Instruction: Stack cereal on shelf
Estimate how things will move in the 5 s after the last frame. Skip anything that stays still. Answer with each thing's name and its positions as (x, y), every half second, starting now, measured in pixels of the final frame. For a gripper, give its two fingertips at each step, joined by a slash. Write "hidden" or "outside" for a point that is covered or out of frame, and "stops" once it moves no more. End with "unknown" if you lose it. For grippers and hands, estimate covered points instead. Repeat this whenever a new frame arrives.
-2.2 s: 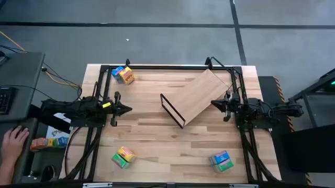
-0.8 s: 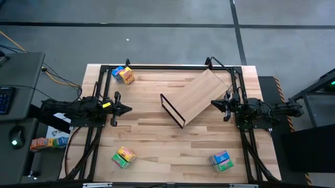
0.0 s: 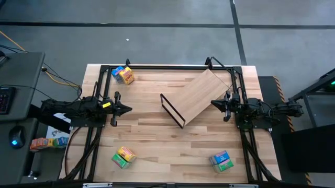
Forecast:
robot's right gripper: (211, 102)/(211, 102) (211, 102)/(211, 102) (211, 102)/(211, 102) (211, 102)/(211, 102) (211, 101)/(211, 101) (218, 89)/(218, 89) (215, 94)/(215, 92) (202, 103)/(201, 95) (208, 134)/(206, 128) (213, 159)/(215, 153) (218, 165)/(221, 159)

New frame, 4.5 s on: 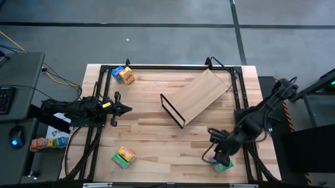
robot's right gripper: (213, 159)/(215, 153) (218, 165)/(221, 159) (221, 163)/(221, 162) (224, 160)/(224, 160) (222, 158)/(222, 158) (221, 159)/(221, 159) (219, 159)/(219, 159) (214, 154)/(214, 154) (211, 157)/(211, 157) (210, 155)/(210, 155) (198, 149)/(199, 145)

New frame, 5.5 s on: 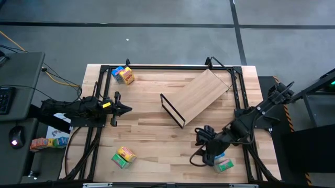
blue cereal box: (216, 155) (216, 155) (216, 155) hidden hidden hidden hidden (203, 128) (208, 111) (215, 86) (211, 77)
robot's right gripper: (195, 154)/(195, 146) (205, 160)/(204, 151) (212, 162)/(210, 153) (213, 162)/(211, 153) (214, 161)/(212, 153) (215, 161)/(213, 152) (213, 159)/(212, 152) (213, 140)/(212, 137) (200, 109)/(200, 106) (221, 85)/(223, 84) (207, 74)/(210, 73)

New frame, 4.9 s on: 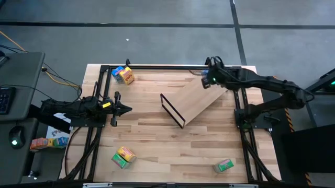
robot's right gripper: (210, 74)/(212, 73) (208, 77)/(211, 75) (210, 75)/(212, 74) (208, 74)/(211, 72) (206, 73)/(211, 70) (212, 71)/(217, 68) (217, 78)/(223, 76) (221, 78)/(221, 78) (218, 72)/(218, 72) (216, 75)/(216, 75) (213, 78)/(213, 78)

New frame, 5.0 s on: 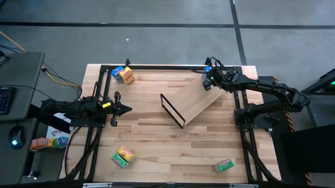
robot's left gripper: (132, 109)/(132, 109) (132, 109)/(132, 109) (132, 109)/(132, 109) (132, 109)/(132, 109) (132, 109)/(132, 109) (132, 109)/(132, 109) (129, 98)/(130, 100) (128, 76)/(133, 81) (132, 67)/(138, 72) (127, 64)/(133, 68) (126, 68)/(132, 72)
robot's right gripper: (213, 78)/(213, 78) (210, 81)/(210, 81) (206, 82)/(206, 82) (204, 94)/(204, 94) (197, 107)/(197, 107) (196, 104)/(196, 104) stops

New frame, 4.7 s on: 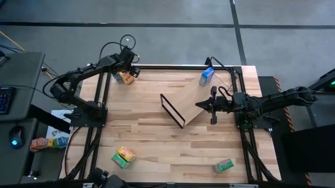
yellow cereal box: (127, 76) (127, 76) (127, 76) (130, 75) (147, 73) (170, 84) (175, 88) (180, 91) stops
robot's left gripper: (126, 66)/(133, 69) (125, 68)/(131, 73) (124, 70)/(130, 75) (127, 72)/(130, 74) (145, 65)/(148, 68) (171, 80)/(173, 83) (181, 87)/(182, 90) (180, 87)/(181, 90) (180, 87)/(182, 91) (180, 86)/(183, 92) (174, 82)/(176, 89)

